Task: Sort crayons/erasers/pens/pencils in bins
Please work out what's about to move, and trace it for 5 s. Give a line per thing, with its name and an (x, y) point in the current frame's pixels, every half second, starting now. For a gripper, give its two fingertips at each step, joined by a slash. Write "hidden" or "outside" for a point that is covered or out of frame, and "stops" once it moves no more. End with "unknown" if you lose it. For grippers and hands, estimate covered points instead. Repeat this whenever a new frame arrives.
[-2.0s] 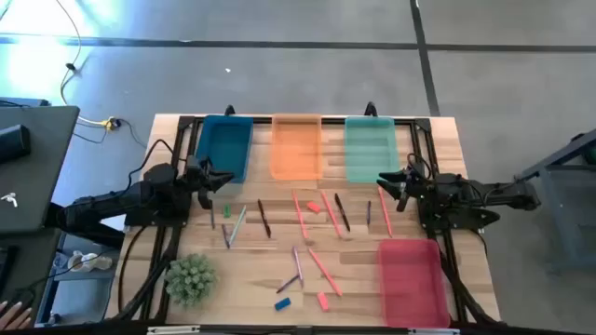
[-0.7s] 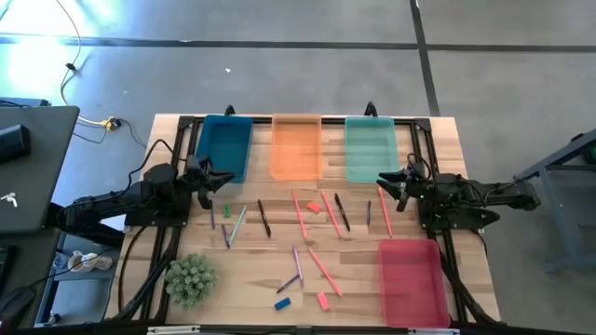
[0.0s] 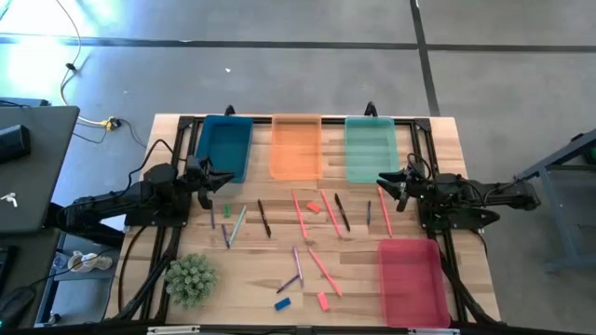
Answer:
robot's right gripper: (376, 181)/(378, 175) (376, 181)/(378, 175) (376, 181)/(378, 174) (378, 173)/(381, 167) (398, 147)/(399, 144) (394, 150)/(395, 147) (376, 178)/(381, 177) (373, 196)/(380, 196) (367, 209)/(375, 208) (365, 213)/(373, 212) (365, 216)/(373, 215)

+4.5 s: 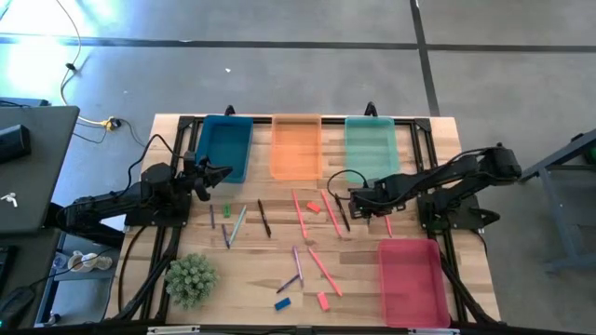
dark crayon: (369, 213) (369, 213) (369, 213) (370, 213) hidden hidden hidden hidden hidden (368, 147) (367, 153)
robot's right gripper: (365, 213)/(373, 212) (365, 216)/(373, 215) (367, 217)/(370, 216) (369, 216)/(370, 216) (364, 216)/(364, 216) (353, 198)/(353, 198) (364, 144)/(364, 144) (368, 131)/(368, 131) (371, 135)/(371, 135) (367, 149)/(367, 149) (367, 156)/(367, 156)

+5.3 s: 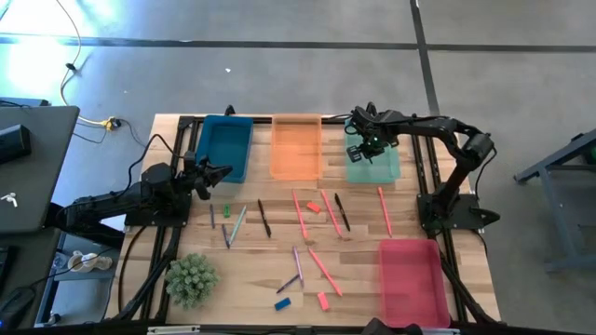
robot's left gripper: (233, 168)/(233, 169) (233, 166)/(233, 169) (224, 156)/(223, 159) (218, 137)/(218, 141) (237, 164)/(239, 166) (240, 199)/(243, 202) (238, 219)/(243, 222) (233, 229)/(239, 231) (229, 228)/(235, 230) (230, 229)/(236, 231) (234, 232)/(239, 234)
robot's right gripper: (367, 156)/(368, 156) (365, 155)/(370, 153) (370, 135)/(375, 134) (374, 130)/(379, 129) stops

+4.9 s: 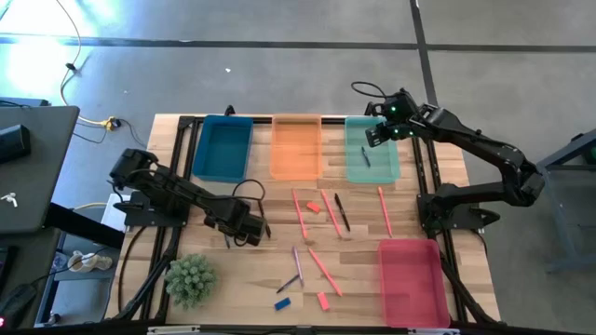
light blue pen: hidden hidden (256, 218) (247, 194) (233, 154) (232, 136) (234, 144) (235, 149) stops
robot's left gripper: (234, 232)/(239, 234) (237, 234)/(238, 234) (246, 234)/(246, 235) (259, 196)/(259, 196) (247, 151)/(247, 151) (231, 143)/(231, 143) (230, 152)/(231, 152) (230, 156)/(231, 157) (229, 156)/(233, 158) (231, 152)/(238, 155) (237, 132)/(243, 136)
robot's right gripper: (375, 132)/(379, 130) (375, 132)/(379, 130) (376, 131)/(381, 129) (378, 132)/(383, 130) (379, 131)/(383, 129) (379, 127)/(384, 126) (374, 131)/(380, 130) (357, 144)/(362, 143) (359, 165)/(363, 164) (358, 175)/(363, 174) (369, 191)/(374, 188)

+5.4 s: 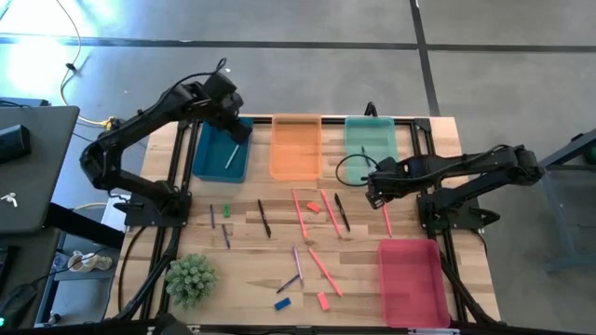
pink pencil: (385, 212) (385, 212) (385, 212) (385, 212) (385, 212) (384, 212) (383, 213) (379, 214) (368, 216) (357, 214) (346, 211)
robot's right gripper: (384, 191)/(389, 189) (387, 208)/(393, 206) (382, 206)/(389, 204) (381, 213)/(389, 212) (383, 214)/(388, 213) (385, 214)/(385, 214) (382, 214)/(382, 214) (378, 216)/(378, 216) (367, 216)/(367, 216) (352, 214)/(352, 214) (339, 215)/(339, 215)

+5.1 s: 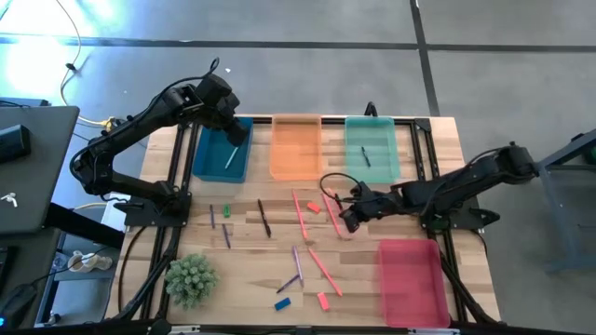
pink pencil: (344, 210) (361, 226) (375, 236) (389, 251) (403, 266) (410, 274) (407, 274) (400, 278) stops
robot's left gripper: (237, 124)/(243, 129) (237, 124)/(243, 129) (237, 124)/(243, 128) (237, 124)/(243, 128) (240, 120)/(245, 125) (242, 117)/(248, 122) (242, 117)/(248, 122) (242, 118)/(248, 122) (241, 118)/(247, 121) (232, 131)/(241, 133) (233, 164)/(242, 167)
robot's right gripper: (339, 215)/(339, 215) (354, 216)/(354, 216) (374, 239)/(374, 239) (396, 247)/(396, 247) (409, 266)/(409, 266) (411, 276)/(411, 276) (407, 276)/(407, 276) (402, 281)/(406, 278) (392, 269)/(397, 267) (388, 232)/(393, 230) (390, 211)/(395, 209)

